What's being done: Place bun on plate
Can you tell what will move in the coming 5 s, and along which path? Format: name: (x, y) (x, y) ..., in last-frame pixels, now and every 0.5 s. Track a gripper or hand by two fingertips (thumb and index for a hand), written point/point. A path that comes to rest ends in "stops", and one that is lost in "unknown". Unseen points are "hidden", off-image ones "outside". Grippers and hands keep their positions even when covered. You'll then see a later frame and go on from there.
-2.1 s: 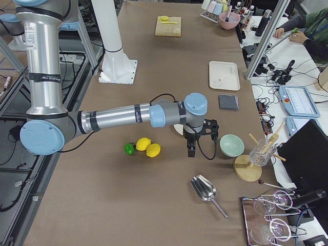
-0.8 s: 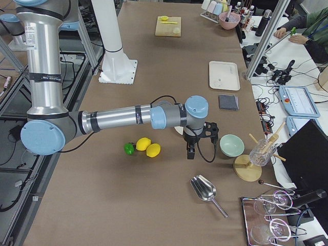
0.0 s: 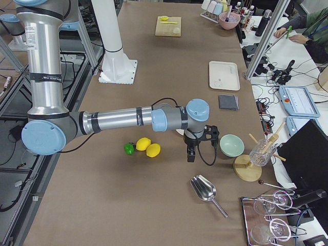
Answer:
hand on the left: (280, 36)/(277, 37) (280, 36)/(277, 37) (280, 31)/(277, 32) (280, 29)/(277, 30) (279, 28)/(277, 29) (275, 25)/(273, 25) (263, 15)/(260, 14) (255, 9)/(252, 7) (254, 8)/(251, 5) (252, 6)/(250, 4) (251, 6)/(248, 4)
robot's right gripper: (189, 143)/(190, 160) (189, 143)/(189, 159) (189, 142)/(189, 158) (189, 142)/(190, 158) (189, 142)/(190, 159) (191, 137)/(192, 153) (196, 111)/(197, 125) (188, 107)/(191, 120) (186, 119)/(187, 132) (190, 124)/(191, 137) (189, 128)/(190, 140)

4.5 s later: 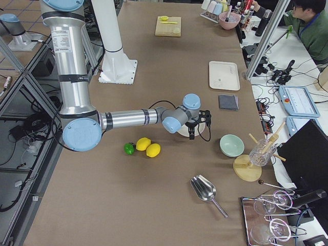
round cream plate: (189, 124) (189, 123) (188, 122) (190, 116) (197, 95) (190, 77) (185, 72) (182, 71) (179, 69) stops
hand on the left: (252, 6)/(250, 4) (251, 6)/(248, 4) (250, 6)/(247, 4) (249, 6)/(245, 4) outside (302, 9)/(307, 5) (303, 8)/(307, 4) (303, 6)/(308, 3) (303, 4)/(308, 2) (302, 5)/(307, 2) (301, 6)/(306, 3)
robot's left gripper: outside outside outside outside outside outside outside outside outside (183, 11)/(185, 14) (178, 22)/(180, 26)
robot's right gripper: (190, 124)/(191, 137) (189, 128)/(190, 140) (188, 133)/(188, 137) (189, 131)/(189, 132) (196, 106)/(196, 107) (191, 84)/(191, 85) (181, 74)/(181, 74) (180, 74)/(180, 75) (180, 73)/(181, 78) (186, 70)/(187, 80) (189, 70)/(190, 81)

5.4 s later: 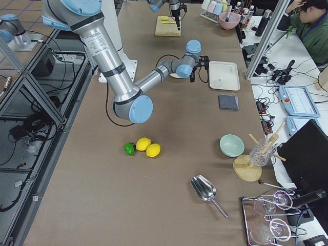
small pale bun: (176, 30) (176, 30) (176, 30) (176, 30) (176, 30) (179, 30) (185, 31) (185, 41) (182, 55) (180, 62) (179, 66)
hand on the left: (301, 7)/(306, 3) (298, 6)/(303, 3) (296, 6)/(300, 3) (293, 5)/(296, 3) outside outside outside outside outside outside outside
robot's left gripper: (177, 25)/(178, 29) (177, 26)/(178, 29) (177, 27)/(177, 30) (177, 28)/(177, 30) (178, 28)/(178, 29) (180, 27)/(180, 28) (189, 29)/(190, 30) (189, 40)/(190, 42) (183, 55)/(183, 57) (182, 66)/(182, 67) (179, 67)/(179, 69)
robot's right gripper: (191, 70)/(191, 81) (191, 70)/(192, 81) (191, 70)/(192, 81) (192, 70)/(192, 81) (191, 69)/(192, 81) (190, 68)/(191, 80) (191, 71)/(192, 83) (197, 85)/(198, 97) (198, 105)/(199, 119) (195, 110)/(195, 124) (195, 110)/(195, 124)

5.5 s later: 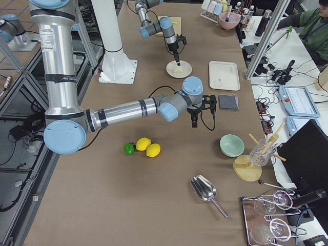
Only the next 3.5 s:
robot's left gripper: (178, 58)/(179, 63) (194, 38)/(195, 43) (201, 28)/(202, 34) (203, 14)/(204, 20) outside/(202, 3) outside outside outside
robot's right gripper: (195, 110)/(195, 125) (189, 116)/(188, 130) (180, 133)/(179, 148) (176, 155)/(177, 172) (177, 152)/(177, 170) (178, 148)/(177, 166) stops

